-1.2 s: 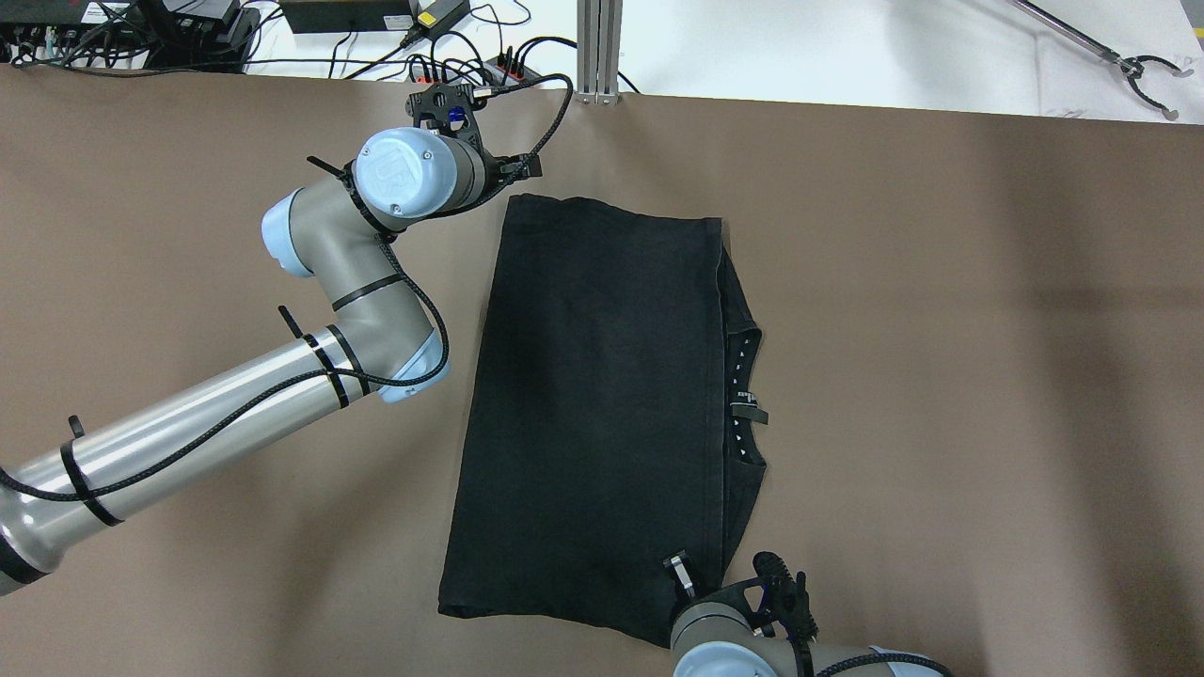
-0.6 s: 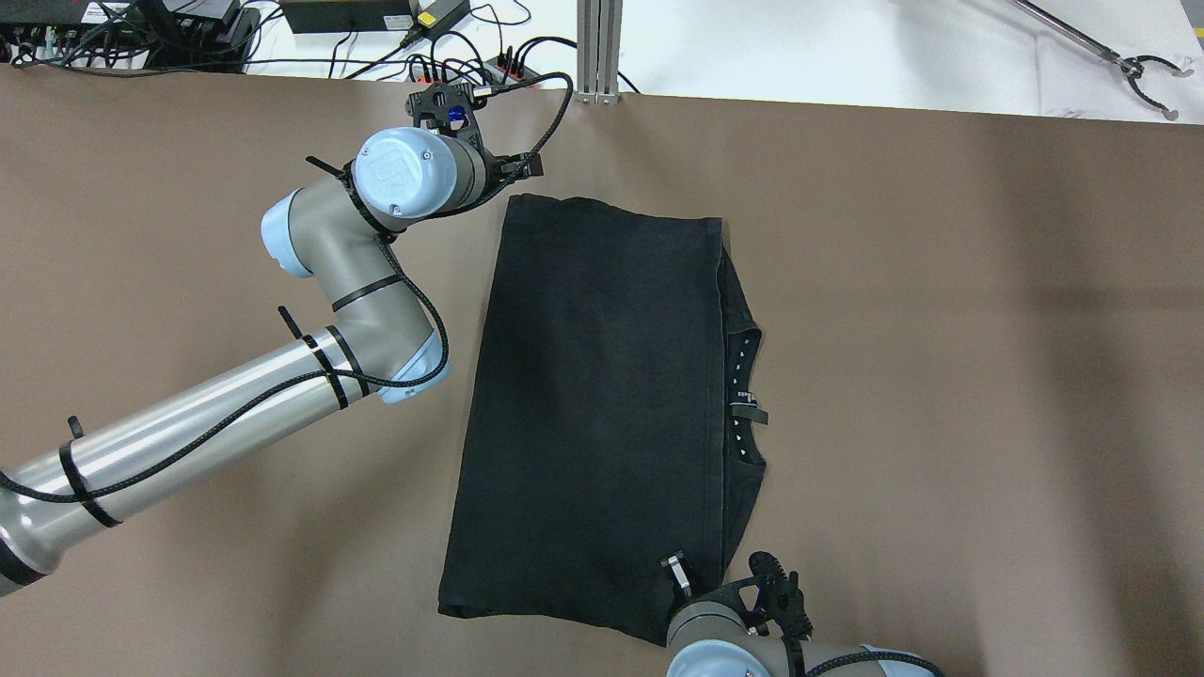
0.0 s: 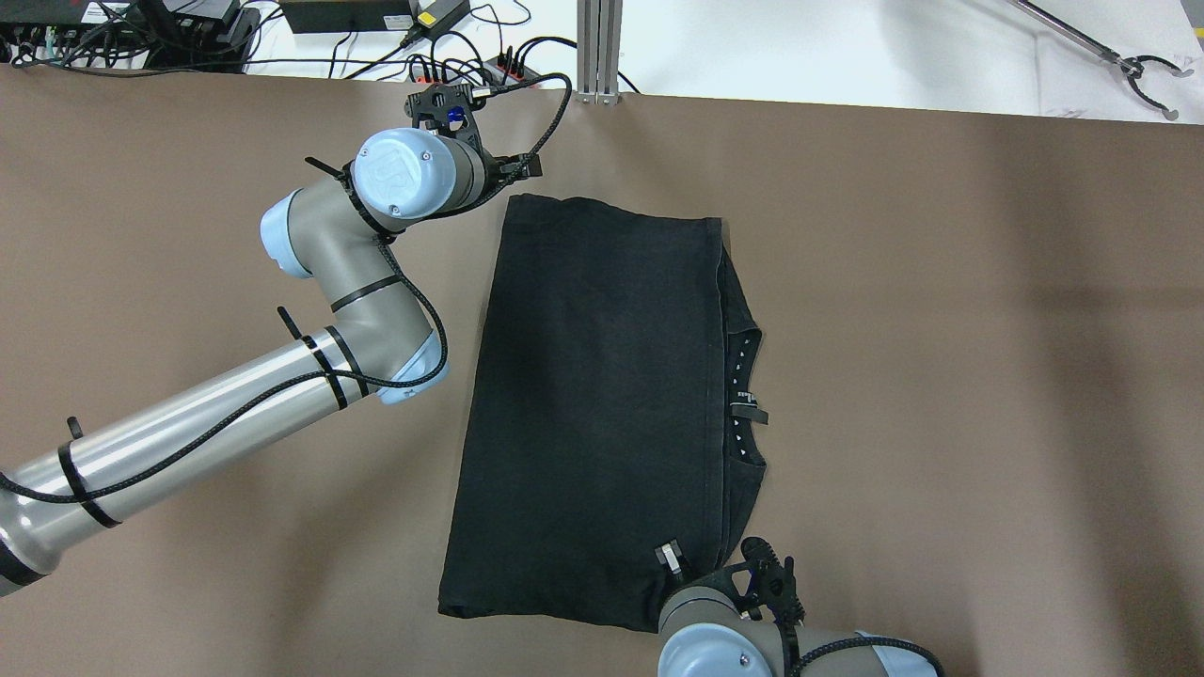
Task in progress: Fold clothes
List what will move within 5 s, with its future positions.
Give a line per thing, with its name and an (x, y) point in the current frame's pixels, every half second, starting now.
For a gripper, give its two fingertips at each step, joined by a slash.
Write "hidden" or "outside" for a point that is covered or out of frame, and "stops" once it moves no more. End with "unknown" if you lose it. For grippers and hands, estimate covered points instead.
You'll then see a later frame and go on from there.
black garment: (600, 416) (600, 416) (600, 419) (600, 419) (600, 420) (600, 420) (603, 412) (613, 377) (623, 341) stops
robot's left gripper: (466, 182)/(524, 171) (464, 201)/(522, 185) (439, 368)/(493, 341) (425, 551)/(477, 526) (429, 583)/(467, 563) (448, 604)/(462, 596) (448, 599)/(450, 598) (468, 427)/(469, 425) (496, 250)/(498, 249) (508, 206)/(527, 192) (531, 198)/(579, 160)
robot's right gripper: (686, 578)/(692, 589) (679, 577)/(681, 579) (689, 582)/(691, 585) (686, 582)/(688, 584) (688, 579)/(689, 581) (688, 577)/(690, 580) (691, 574)/(693, 577) (711, 472)/(713, 475) (721, 325)/(722, 327) (702, 209)/(732, 236) (695, 169)/(744, 210)

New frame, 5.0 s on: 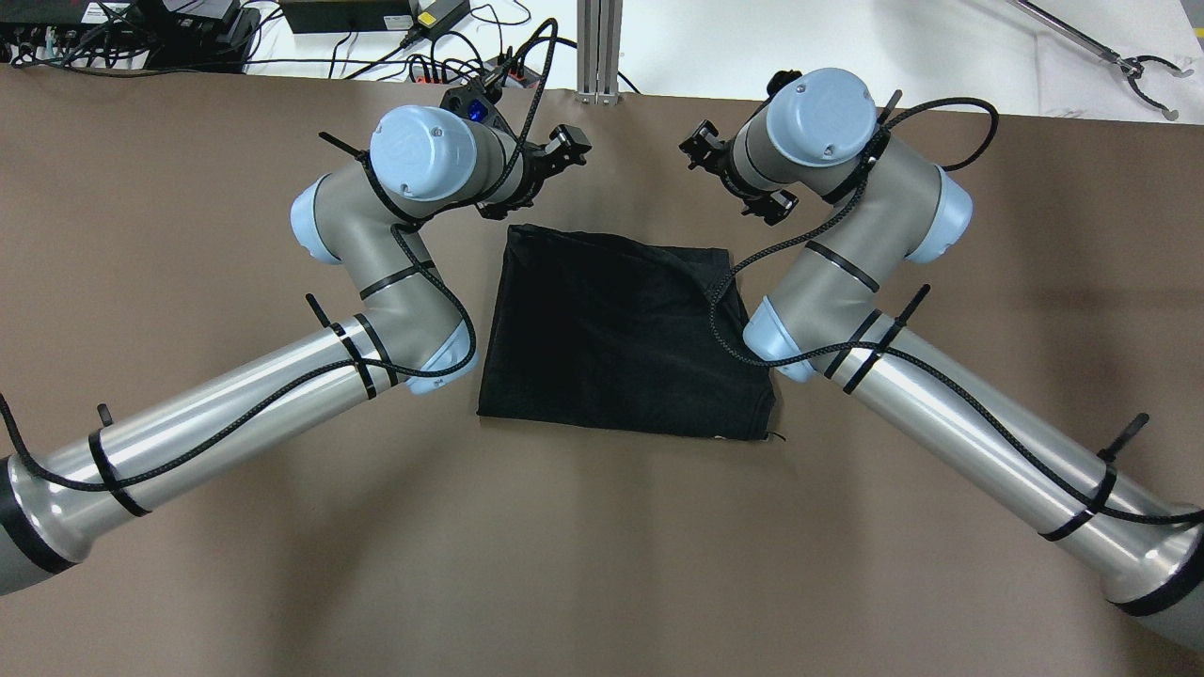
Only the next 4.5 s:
robot's left gripper: (533, 199)/(582, 161) (575, 237)/(625, 199) (557, 201)/(607, 160) (546, 201)/(595, 160) (534, 201)/(583, 160) (532, 201)/(580, 161) (471, 171)/(523, 137) (277, 137)/(341, 136) outside/(72, 153) outside
robot's right gripper: (696, 169)/(744, 211) (671, 265)/(726, 295) (656, 338)/(716, 342) (690, 272)/(749, 273) (688, 186)/(738, 214) (667, 167)/(717, 202) (724, 192)/(783, 211) (891, 187)/(956, 180) (1107, 182)/(1179, 153) outside

